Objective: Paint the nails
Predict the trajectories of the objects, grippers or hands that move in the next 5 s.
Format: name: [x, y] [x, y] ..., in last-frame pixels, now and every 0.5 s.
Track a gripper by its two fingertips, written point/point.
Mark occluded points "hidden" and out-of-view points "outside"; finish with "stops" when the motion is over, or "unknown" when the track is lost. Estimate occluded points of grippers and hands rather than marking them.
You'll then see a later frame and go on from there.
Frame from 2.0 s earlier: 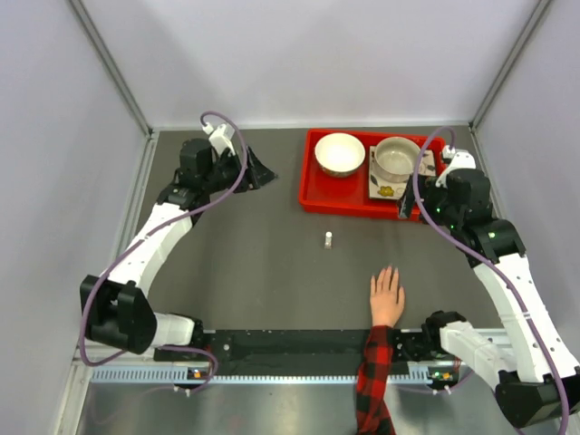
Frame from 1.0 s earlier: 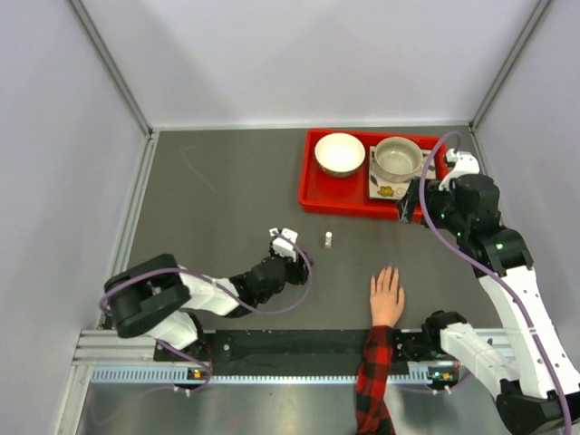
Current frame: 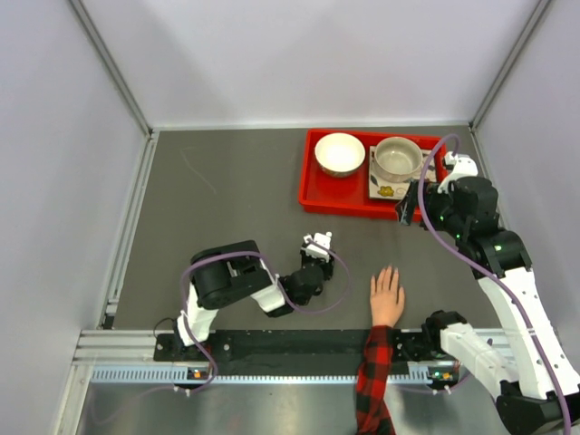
nail polish bottle: [328, 244] hidden hidden hidden hidden [338, 239] [340, 246] [340, 250] [339, 248] [337, 242] [336, 234]
white cap with brush: [328, 236] [328, 236] [328, 236] hidden hidden [338, 228] [340, 232] [341, 236] [340, 237] [340, 232] [340, 225]
robot's left gripper: [321, 247]/[333, 251] [324, 244]/[333, 247] [326, 242]/[335, 245] [323, 238]/[335, 242] [331, 240]/[337, 243] [342, 225]/[346, 229] [336, 249]/[338, 253] [338, 252]/[339, 256] [338, 253]/[339, 257] [331, 234]/[333, 241] [333, 229]/[334, 238]
robot's right gripper: [398, 206]/[431, 207] [398, 206]/[431, 207] [398, 206]/[431, 207] [397, 206]/[430, 208] [394, 208]/[427, 209] [382, 214]/[412, 213] [351, 225]/[370, 217] [344, 231]/[355, 225] [338, 236]/[340, 235] [340, 223]/[341, 223] [340, 217]/[340, 217]

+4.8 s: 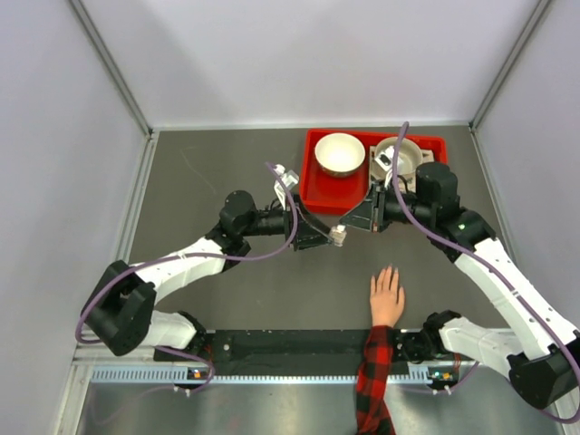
nail polish bottle: [337, 237] [335, 232] [334, 231] [334, 231] [333, 221] [331, 211] [331, 212] [332, 214] [331, 215] [329, 227] [327, 216]
white cap with brush: [341, 227] [339, 223] [338, 222] [337, 222] [338, 212] [337, 203] [338, 208] [340, 211] [339, 212] [336, 220] [333, 209]
robot's left gripper: [332, 231]/[334, 240] [334, 231]/[335, 238] [337, 230]/[338, 236] [338, 231]/[339, 234] [339, 220]/[341, 227] [337, 208]/[340, 214] [340, 209]/[344, 216] [339, 209]/[343, 216] [337, 210]/[341, 217] [334, 229]/[334, 235] [333, 213]/[335, 220]
robot's right gripper: [341, 220]/[341, 219] [339, 214]/[339, 214] [337, 215]/[337, 215] [337, 215]/[337, 215] [339, 205]/[355, 202] [337, 207]/[348, 208] [337, 205]/[344, 206] [341, 207]/[345, 207] [340, 208]/[342, 208] [332, 220]/[333, 219] [325, 210]/[342, 192]

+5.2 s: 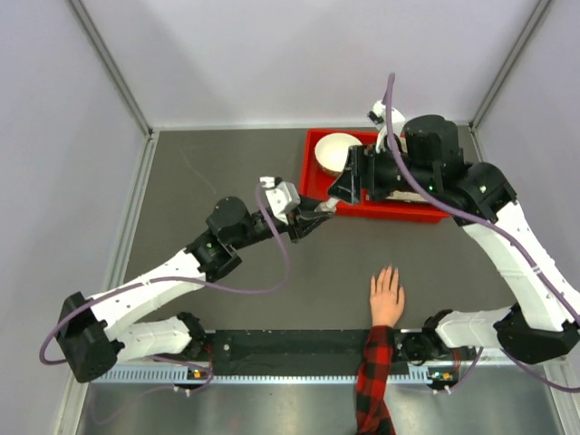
nail polish bottle: [325, 208] [319, 201] [317, 200] [317, 204] [318, 209] [318, 214] [320, 209] [320, 201] [316, 196] stops
white cap with brush: [333, 201] [327, 193] [325, 193] [324, 198] [324, 204] [324, 209] [327, 201] [328, 189] [323, 188] stops
robot's left gripper: [330, 205]/[333, 213] [319, 198]/[325, 205] [318, 196]/[324, 203] [318, 196]/[324, 203] [318, 197]/[323, 203] [320, 204]/[323, 211] [327, 239]/[322, 244] [326, 195]/[330, 203] [319, 189]/[325, 196] stops
robot's right gripper: [328, 191]/[350, 184] [327, 199]/[348, 204] [321, 189]/[335, 194] [320, 189]/[327, 192] [321, 191]/[325, 192] [319, 198]/[322, 197] [324, 228]/[324, 224] [323, 191]/[343, 179] [323, 180]/[338, 182] [321, 180]/[330, 182] [324, 181]/[325, 181]

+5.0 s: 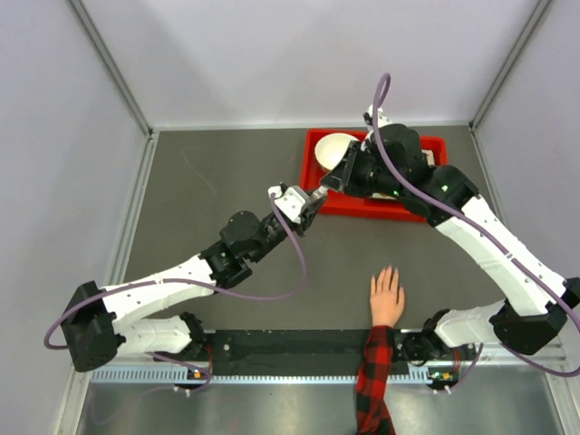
nail polish bottle: [316, 197] [318, 229] [315, 227] [313, 191] [317, 190] [320, 192] [323, 197] [318, 222] [316, 195] stops
white cap with brush: [323, 189] [325, 219] [322, 217] [318, 184] [323, 185] [326, 186] [327, 191] [322, 213] [322, 183] stops
robot's left gripper: [319, 191]/[325, 197] [324, 225]/[324, 233] [320, 225]/[319, 233] [316, 186]/[321, 193] [321, 186]/[326, 193] [323, 187]/[328, 193] [326, 193]/[330, 200] [325, 217]/[327, 226] [320, 193]/[324, 200] [322, 190]/[327, 197] [321, 189]/[326, 196]
robot's right gripper: [324, 182]/[325, 183] [324, 219]/[324, 218] [320, 245]/[314, 213] [313, 180]/[341, 173] [317, 179]/[336, 181] [322, 178]/[330, 180] [325, 187]/[326, 186] [314, 220]/[313, 216] [311, 197]/[326, 175] [319, 176]/[332, 176] [318, 179]/[323, 179]

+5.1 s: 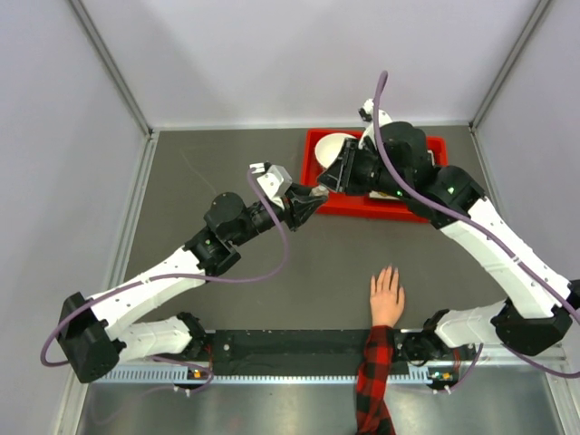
nail polish bottle: [318, 192] [321, 209] [320, 227] [318, 204] [316, 190] [316, 190] [319, 202] [320, 218] stops
white cap with brush: [323, 186] [326, 200] [326, 218] [325, 194] [322, 181] [322, 184] [325, 194] [328, 206] [330, 208] [332, 204] [334, 201]
robot's left gripper: [321, 190]/[326, 196] [324, 202]/[327, 209] [327, 234]/[325, 243] [320, 195]/[324, 203] [320, 188]/[325, 195] [320, 188]/[325, 195] [328, 203]/[330, 210] [327, 218]/[327, 225] stops
robot's right gripper: [319, 179]/[322, 180] [318, 195]/[320, 192] [321, 234]/[320, 227] [318, 196]/[334, 185] [317, 180]/[328, 180] [322, 179]/[322, 179] [326, 192]/[326, 191] [326, 204]/[326, 203] [327, 207]/[327, 206] [329, 203]/[329, 202] [330, 201]/[330, 200]

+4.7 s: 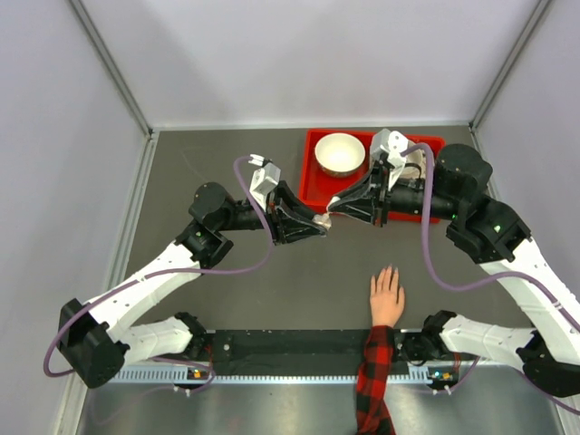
nail polish bottle: [322, 221] [322, 221] [323, 221] [319, 208] [315, 185] [319, 169] [323, 162] stops
white cap with brush: [333, 202] [335, 199] [338, 197] [364, 202] [388, 222] [392, 242] [392, 250] [391, 256] stops
robot's left gripper: [327, 222]/[327, 229] [328, 222]/[328, 229] [328, 222]/[328, 229] [323, 209]/[325, 217] [318, 182]/[322, 189] [318, 164]/[323, 170] [324, 160]/[330, 166] stops
robot's right gripper: [330, 202]/[330, 201] [330, 200]/[330, 199] [335, 196]/[335, 195] [366, 187]/[367, 187] [392, 214]/[393, 214] [395, 246]/[396, 246] [396, 242]/[396, 242] [394, 251]/[395, 251] stops

